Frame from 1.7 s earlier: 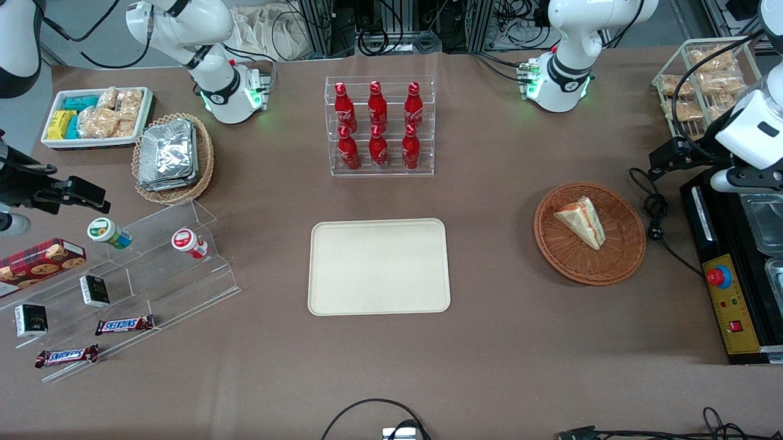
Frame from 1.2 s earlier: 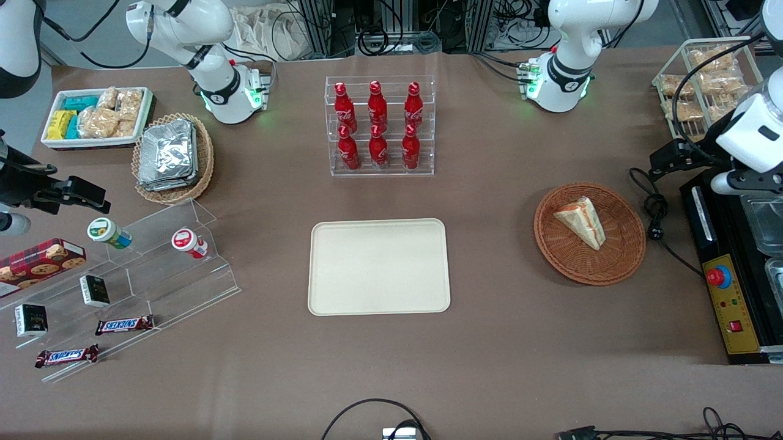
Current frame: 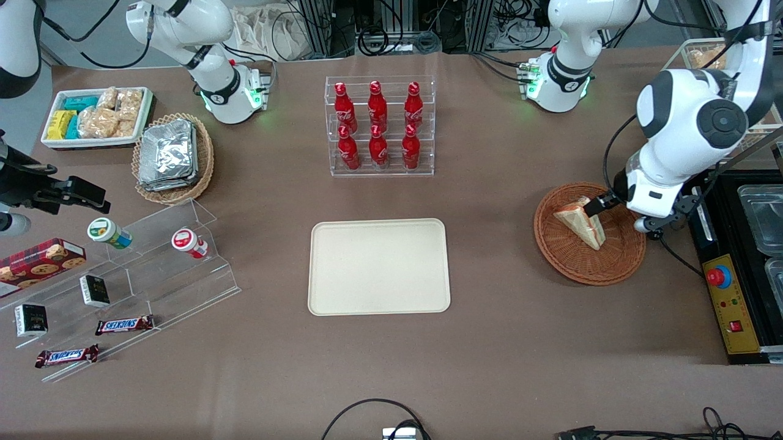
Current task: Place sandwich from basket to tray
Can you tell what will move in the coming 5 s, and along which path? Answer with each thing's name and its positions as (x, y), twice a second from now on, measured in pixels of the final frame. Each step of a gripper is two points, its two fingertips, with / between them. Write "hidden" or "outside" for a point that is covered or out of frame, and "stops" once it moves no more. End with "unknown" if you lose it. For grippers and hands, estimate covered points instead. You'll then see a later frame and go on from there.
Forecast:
triangular sandwich: (582, 221) (582, 221) (582, 221) (582, 221) (582, 221) (585, 221) (593, 221) (596, 224) (579, 231) (538, 235) (492, 234)
gripper: (589, 214)/(621, 198) (577, 217)/(603, 199) (572, 215)/(596, 197) (567, 220)/(589, 202) (566, 219)/(586, 205) (572, 216)/(581, 210) (584, 209)/(594, 204) (594, 211)/(606, 207) (570, 214)/(583, 211) (527, 216)/(539, 216) (487, 208)/(498, 209)

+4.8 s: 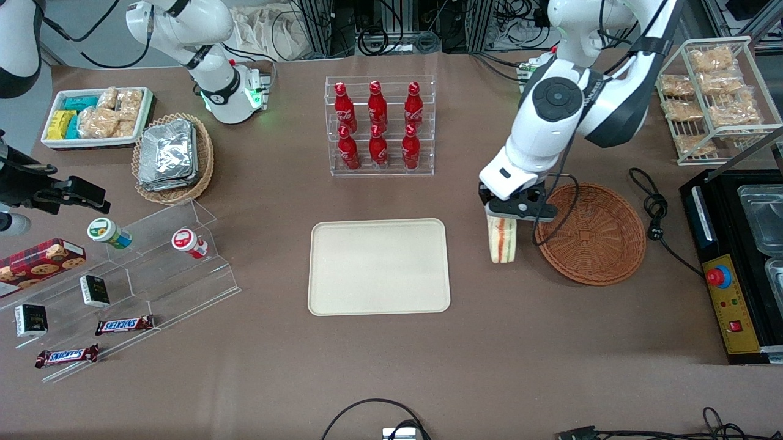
triangular sandwich: (502, 235) (473, 232) (446, 232) (432, 245) (422, 255) (425, 257) (425, 257) (425, 257) hidden (425, 257) (425, 257)
gripper: (497, 212)/(509, 213) (463, 197)/(474, 199) (441, 210)/(452, 212) (425, 227)/(436, 229) (420, 235)/(431, 237) (420, 241)/(431, 243) (415, 240)/(435, 244) (407, 247)/(440, 251) (419, 269)/(455, 265) (455, 292)/(494, 280) (514, 297)/(553, 278)

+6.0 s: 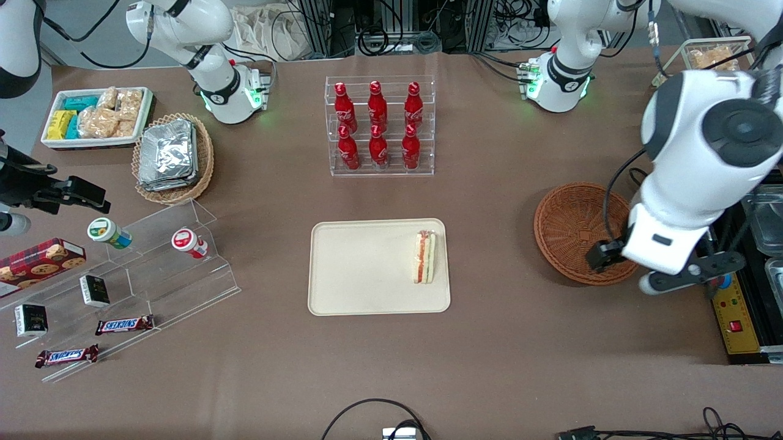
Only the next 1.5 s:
gripper: (600, 268)/(648, 254) (633, 239)/(685, 232) (664, 215)/(718, 212) (672, 185)/(729, 186)

